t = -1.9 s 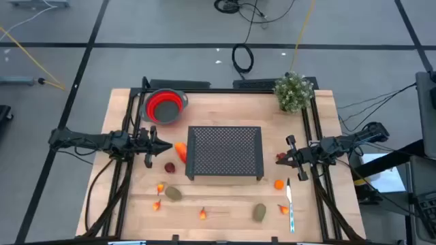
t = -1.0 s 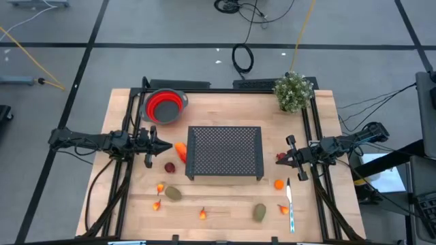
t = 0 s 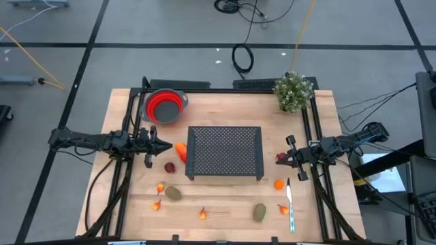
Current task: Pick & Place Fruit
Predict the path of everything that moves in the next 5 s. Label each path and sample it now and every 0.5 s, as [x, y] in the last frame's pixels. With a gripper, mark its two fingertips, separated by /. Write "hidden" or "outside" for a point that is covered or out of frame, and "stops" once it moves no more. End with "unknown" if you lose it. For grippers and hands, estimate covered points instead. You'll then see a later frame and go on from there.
robot's left gripper: [172, 146]/[172, 147] [172, 146]/[172, 147] [172, 146]/[172, 147] [172, 146]/[172, 146] [164, 124]/[164, 125] [165, 109]/[166, 110] [168, 94]/[169, 95] [169, 92]/[169, 93] [156, 86]/[157, 87] stops

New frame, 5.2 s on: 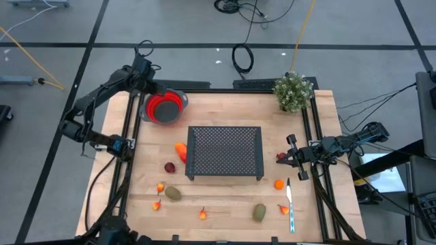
red and gray collapsible colander: [164, 107] [164, 107] [164, 107] [164, 107] [167, 106] [170, 105] [170, 93] [172, 87] [173, 82] [173, 71] [174, 59]
robot's left gripper: [155, 89]/[156, 89] [152, 90]/[160, 92] [151, 92]/[160, 96] [152, 95]/[161, 99] [155, 97]/[158, 98] [156, 98]/[156, 98] [155, 85]/[155, 85] [159, 72]/[159, 72] [165, 65]/[165, 65] [166, 67]/[165, 67] [166, 55]/[166, 55]

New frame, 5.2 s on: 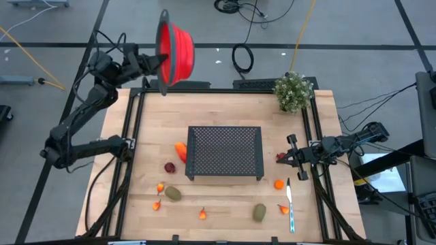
red and gray collapsible colander: [174, 53] [191, 79] [206, 105] [215, 125] [212, 130] [211, 139] [207, 144] stops
robot's left gripper: [168, 56]/[168, 56] [183, 80]/[183, 80] [196, 102]/[196, 102] [204, 122]/[204, 122] [197, 128]/[197, 128] [197, 127]/[197, 127] [195, 127]/[195, 127] [199, 129]/[199, 129] stops

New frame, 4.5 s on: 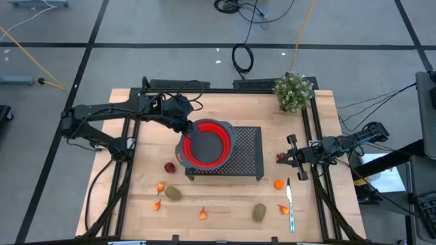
robot's left gripper: [196, 130]/[196, 130] [197, 132]/[197, 132] [199, 133]/[199, 133] [198, 132]/[199, 132] [198, 132]/[199, 133] [194, 127]/[201, 132] [186, 120]/[193, 124] [173, 115]/[178, 117] [168, 111]/[169, 112] [168, 110]/[168, 111] [171, 116]/[171, 116]

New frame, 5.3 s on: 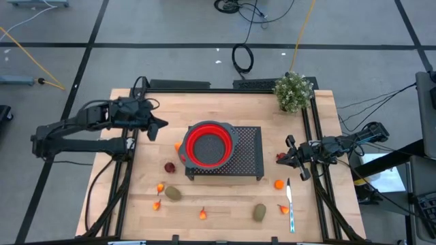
robot's left gripper: [168, 123]/[168, 123] [167, 133]/[167, 133] [166, 140]/[166, 140] [172, 139]/[172, 139] [173, 136]/[174, 140] [173, 130]/[174, 141] [174, 129]/[174, 142] [177, 133]/[173, 146] [182, 137]/[178, 149] [184, 140]/[178, 152] [186, 144]/[179, 155]

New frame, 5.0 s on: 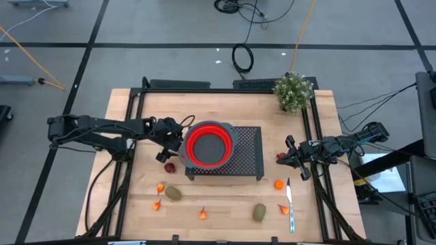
red-orange mango: [182, 152] [182, 152] [182, 152] [181, 152] hidden [176, 139] [174, 119] [171, 101] [171, 97] [174, 104] [177, 109]
robot's left gripper: [186, 144]/[179, 155] [187, 147]/[180, 158] [186, 148]/[180, 159] [186, 148]/[182, 157] [184, 143]/[180, 152] [173, 134]/[172, 143] [169, 115]/[171, 124] [166, 96]/[170, 105] [164, 84]/[172, 93] [180, 104]/[182, 110] [180, 110]/[174, 118]

